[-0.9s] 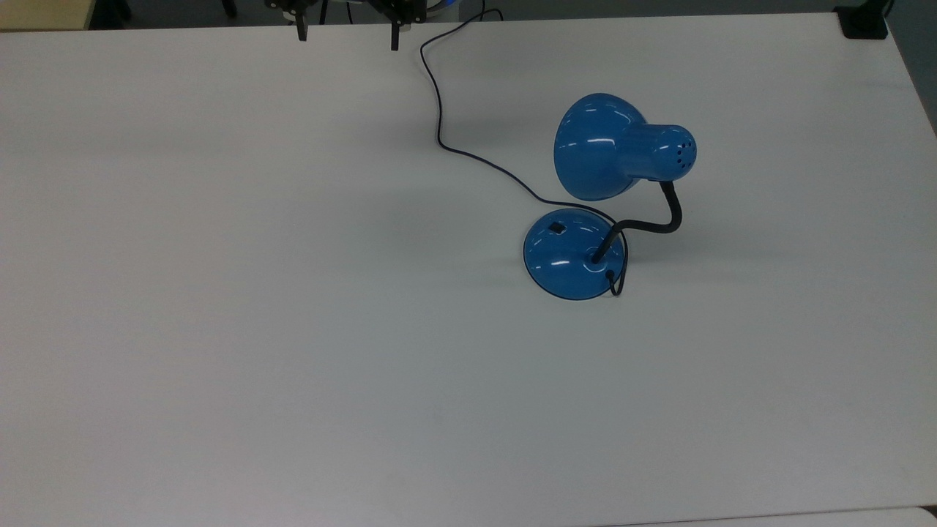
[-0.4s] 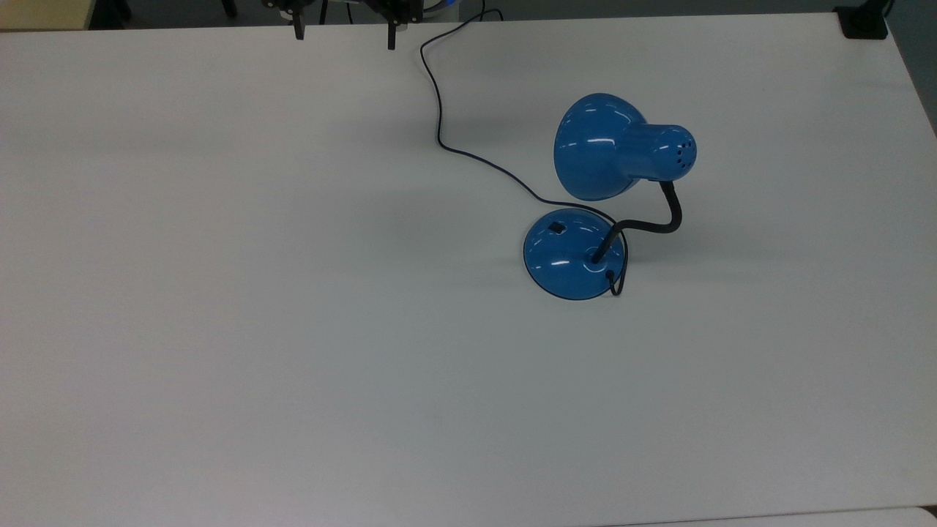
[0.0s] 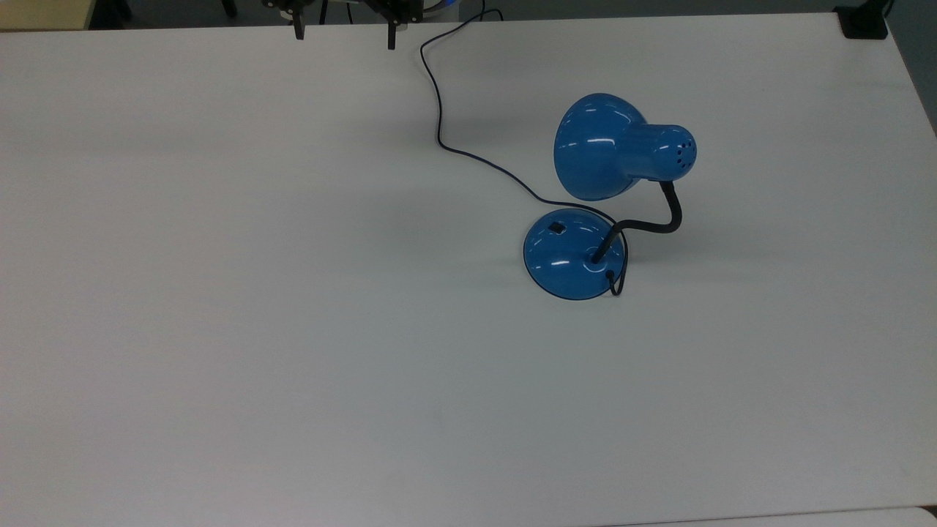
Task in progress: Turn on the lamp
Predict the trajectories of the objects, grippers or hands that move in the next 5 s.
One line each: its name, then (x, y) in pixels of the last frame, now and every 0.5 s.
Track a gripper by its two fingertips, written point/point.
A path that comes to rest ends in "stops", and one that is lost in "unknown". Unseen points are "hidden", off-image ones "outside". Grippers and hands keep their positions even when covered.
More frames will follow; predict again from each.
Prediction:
gripper: (307, 31)/(388, 43) (329, 42)/(374, 48) (368, 54)/(369, 54) (440, 117)/(441, 116) (510, 174)/(511, 173) (552, 223)/(552, 222) (566, 230)/(566, 230) stops

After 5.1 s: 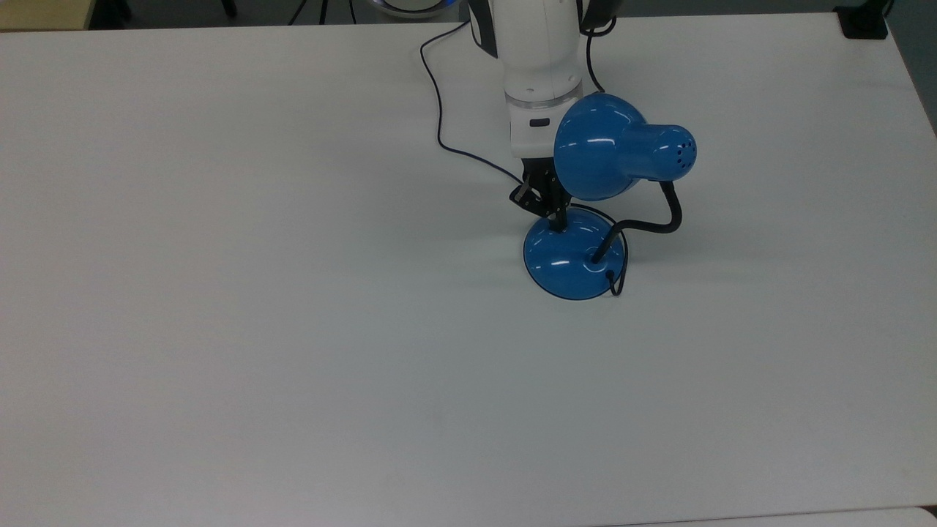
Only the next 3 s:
gripper: (560, 230)/(560, 230) (560, 231)/(560, 231) (560, 233)/(560, 232) (546, 212)/(546, 211) (470, 150)/(471, 150) (405, 84)/(408, 84) (373, 53)/(386, 53)

